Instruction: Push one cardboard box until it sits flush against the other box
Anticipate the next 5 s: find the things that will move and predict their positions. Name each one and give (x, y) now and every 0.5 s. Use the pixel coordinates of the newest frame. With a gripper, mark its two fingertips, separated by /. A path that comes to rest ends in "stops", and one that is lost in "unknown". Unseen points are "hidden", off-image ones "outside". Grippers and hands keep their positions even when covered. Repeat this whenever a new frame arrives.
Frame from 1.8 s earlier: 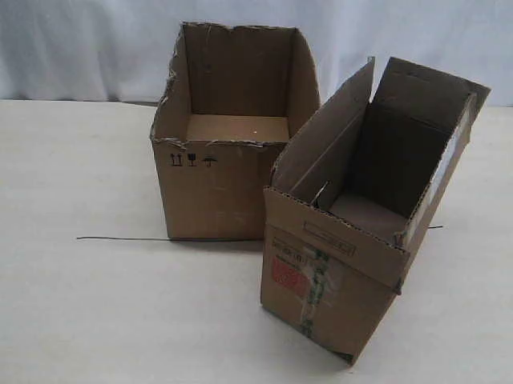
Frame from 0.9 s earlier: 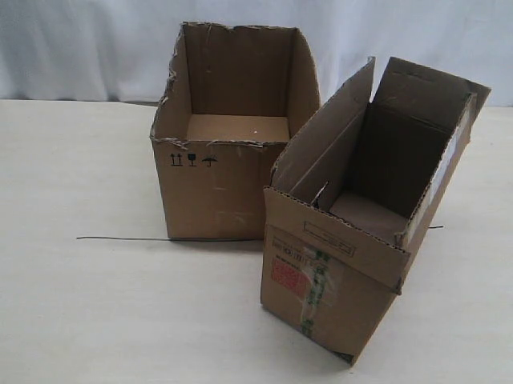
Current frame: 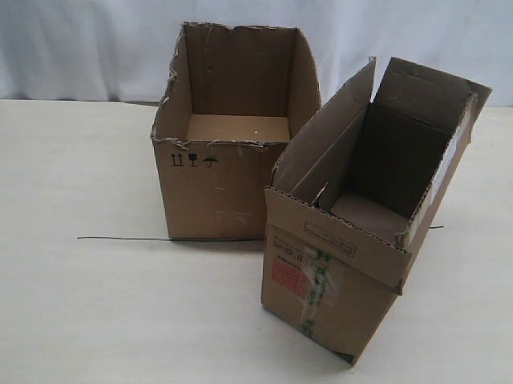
robot's right gripper: outside outside outside outside outside outside (405, 181)/(408, 179) (413, 32)/(417, 30) (489, 1)/outside outside (319, 285)/(322, 280)

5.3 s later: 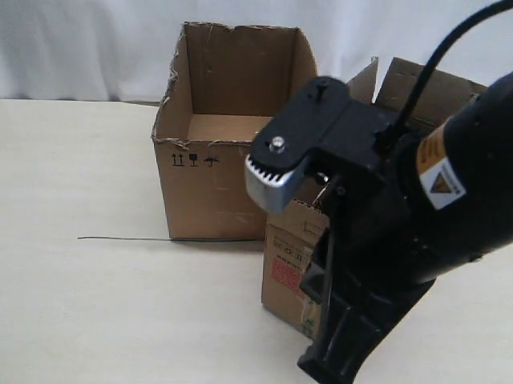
narrow cardboard box with red label: (366, 210) (370, 206) (378, 188) (385, 179) (391, 170) (399, 161) (409, 152) stops
robot's right gripper: (311, 290)/(314, 285) (365, 253)/(368, 248) (382, 215)/(385, 211) (390, 197)/(393, 192) (420, 185)/(422, 181) (412, 152)/(414, 147) (415, 142)/(418, 138) outside outside outside (471, 170)/(471, 172)

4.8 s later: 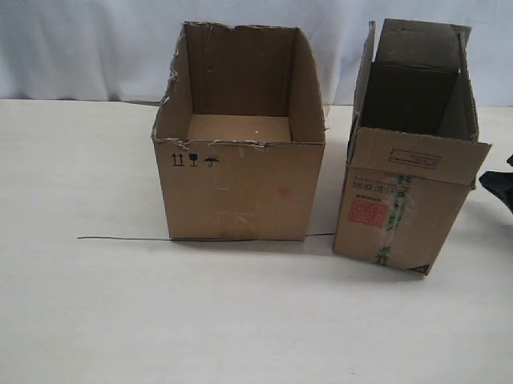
narrow cardboard box with red label: (409, 152) (407, 148) (405, 146) (404, 144) (407, 144) (407, 144) (402, 144) (397, 144) (396, 144) (371, 142) (372, 142)
robot's right gripper: (488, 178)/(489, 180) (451, 157)/(452, 159) (414, 143)/(415, 145) (401, 132)/(401, 134) (493, 126)/(494, 128) (497, 184)/(498, 186) (448, 186)/(449, 188) (442, 181)/(443, 183) (433, 185)/(434, 187) (409, 178)/(410, 180) (462, 184)/(464, 185)

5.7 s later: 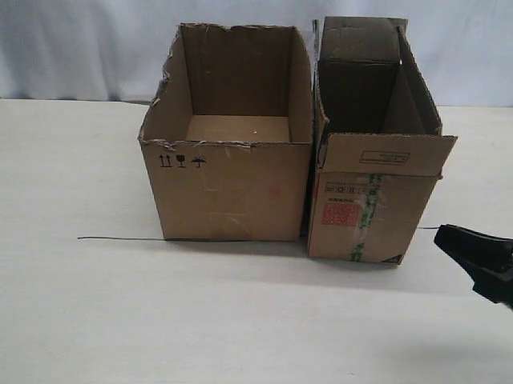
narrow cardboard box with red label: (373, 142) (373, 142) (373, 142) (370, 138) (367, 133) stops
robot's right gripper: (442, 230)/(445, 230) (393, 222)/(395, 221) (357, 207)/(360, 206) (351, 223)/(354, 222) (342, 196)/(345, 195) (392, 133)/(396, 132) (500, 113)/(502, 114) (430, 121)/(431, 123) (403, 107)/(404, 108) (395, 106)/(396, 107) (484, 92)/(485, 94)

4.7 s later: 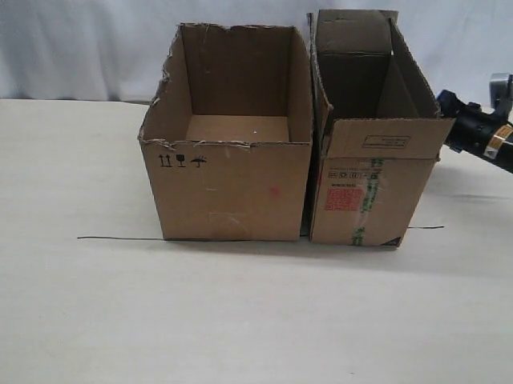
robot's right gripper: (412, 103)/(412, 104) (501, 81)/(502, 83) (435, 163)/(438, 163) (382, 200)/(385, 200) (436, 151)/(440, 150) outside outside outside outside outside outside

